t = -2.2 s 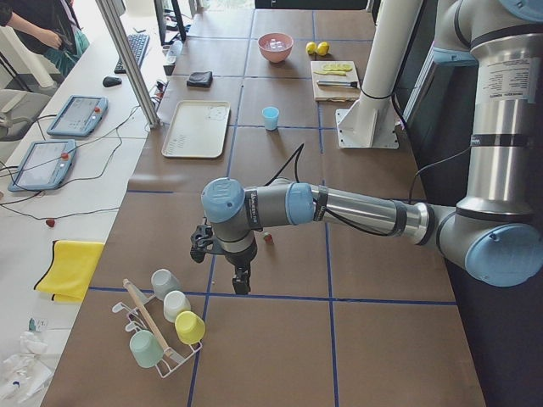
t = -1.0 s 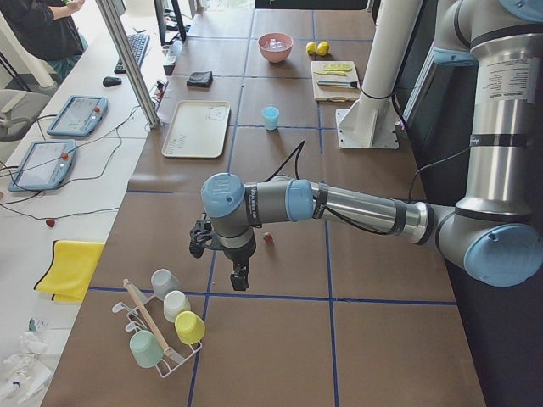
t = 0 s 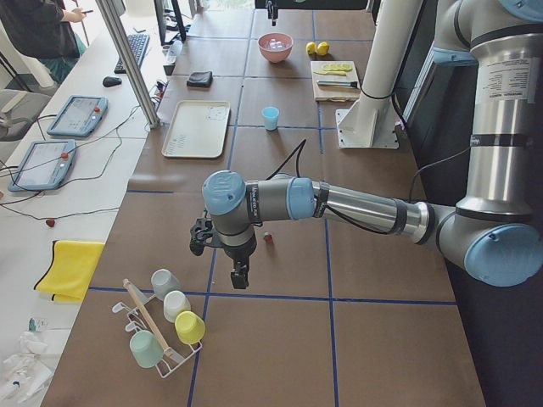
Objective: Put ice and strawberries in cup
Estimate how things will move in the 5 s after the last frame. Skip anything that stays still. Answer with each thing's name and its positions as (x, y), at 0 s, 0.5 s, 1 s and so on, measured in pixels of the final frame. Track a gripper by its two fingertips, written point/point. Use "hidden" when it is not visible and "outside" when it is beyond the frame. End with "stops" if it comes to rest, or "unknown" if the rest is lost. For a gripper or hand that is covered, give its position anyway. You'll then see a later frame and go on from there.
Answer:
clear ice cube: (280, 45) (280, 45) (280, 45) (280, 45) (280, 45) (277, 39) (273, 30) (269, 23) (264, 32) (265, 55) (267, 84)
robot's right gripper: (274, 25)/(270, 18) (276, 36)/(273, 29) (281, 42)/(279, 36) (281, 44)/(279, 38) (281, 45)/(279, 39) (281, 44)/(280, 42) (274, 32)/(273, 30) (269, 23)/(269, 21) (264, 31)/(263, 29) (266, 55)/(266, 53) (264, 89)/(264, 86)

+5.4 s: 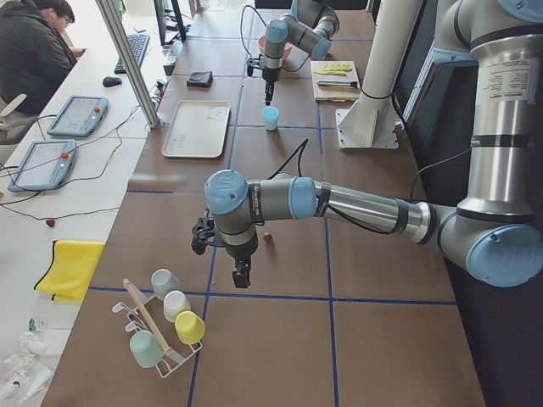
robot's right gripper: (268, 104)/(268, 101) (270, 109)/(270, 105) (272, 111)/(271, 102) (272, 111)/(272, 98) (267, 101)/(267, 88) (263, 67)/(260, 56) (265, 45)/(260, 35) (273, 33)/(266, 25) (282, 30)/(272, 23) (283, 31)/(271, 25) (280, 34)/(268, 29)

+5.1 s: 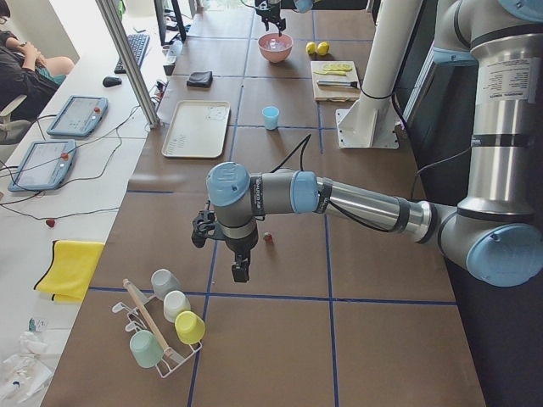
clear ice cube: (273, 42) (273, 42) (273, 42) (273, 42) (273, 42) (271, 34) (266, 27) (260, 28) (262, 42) (268, 67) (268, 90)
robot's left gripper: (246, 278)/(251, 247) (246, 277)/(252, 247) (246, 277)/(252, 247) (246, 277)/(252, 247) (246, 276)/(252, 247) (246, 276)/(252, 246) (246, 276)/(252, 246) (245, 272)/(251, 242) (244, 265)/(251, 236) stops
robot's right gripper: (280, 35)/(268, 30) (278, 37)/(267, 32) (277, 40)/(267, 35) (278, 42)/(269, 38) (275, 42)/(272, 41) (273, 36)/(270, 35) (267, 21)/(265, 19) (258, 21)/(257, 19) (261, 43)/(260, 41) (268, 65)/(268, 63) (268, 93)/(268, 90)

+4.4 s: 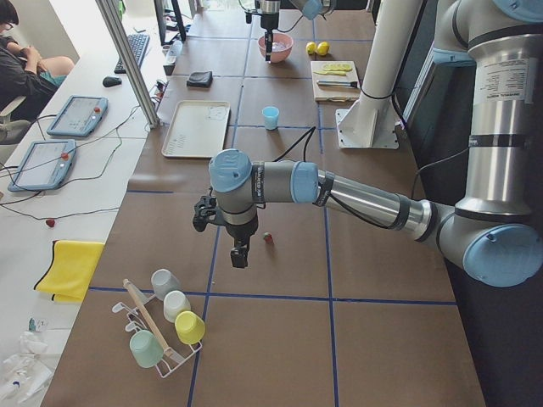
clear ice cube: (268, 61) (268, 87) hidden hidden hidden hidden hidden hidden hidden hidden hidden
robot's right gripper: (267, 60)/(267, 58) (269, 88)/(268, 85) (270, 105)/(270, 102) (272, 109)/(272, 105) (272, 110)/(271, 97) (266, 95)/(265, 84) (265, 60)/(260, 50) (267, 35)/(259, 27) (273, 34)/(265, 27) (273, 39)/(266, 31) (274, 42)/(268, 35)

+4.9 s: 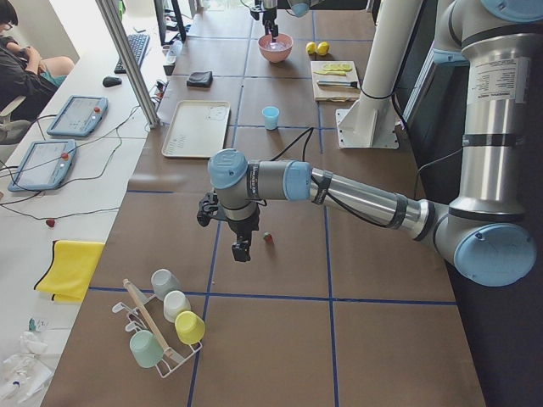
clear ice cube: (275, 47) (275, 47) (275, 47) (275, 47) (270, 41) (266, 34) (264, 38) (263, 52) (262, 66) (264, 85) (266, 103)
robot's right gripper: (274, 41)/(267, 34) (277, 46)/(270, 38) (277, 47)/(271, 40) (276, 47)/(271, 41) (274, 46)/(272, 44) (269, 39)/(267, 36) (262, 28)/(260, 26) (256, 38)/(255, 36) (261, 66)/(261, 63) (267, 85)/(268, 81) (266, 105)/(267, 100)

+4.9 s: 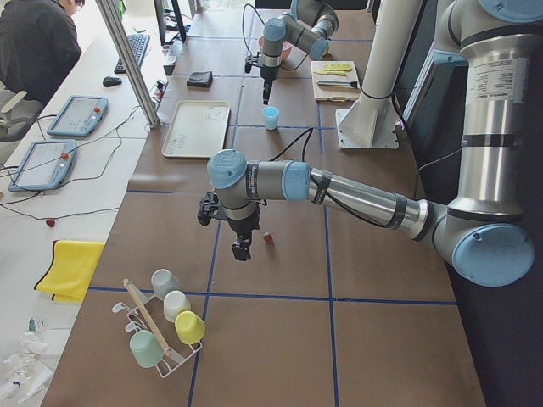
robot's left gripper: (248, 257)/(256, 230) (248, 257)/(256, 229) (248, 257)/(256, 229) (247, 256)/(256, 229) (246, 254)/(255, 227) (242, 248)/(252, 222) (234, 241)/(246, 216) (232, 233)/(245, 207) (240, 236)/(251, 210) (252, 237)/(260, 214) (265, 235)/(271, 214)
robot's right gripper: (266, 104)/(267, 99) (266, 108)/(267, 103) (267, 109)/(268, 100) (262, 105)/(264, 93) (245, 78)/(245, 67) (246, 38)/(242, 29) (265, 8)/(259, 0) outside stops

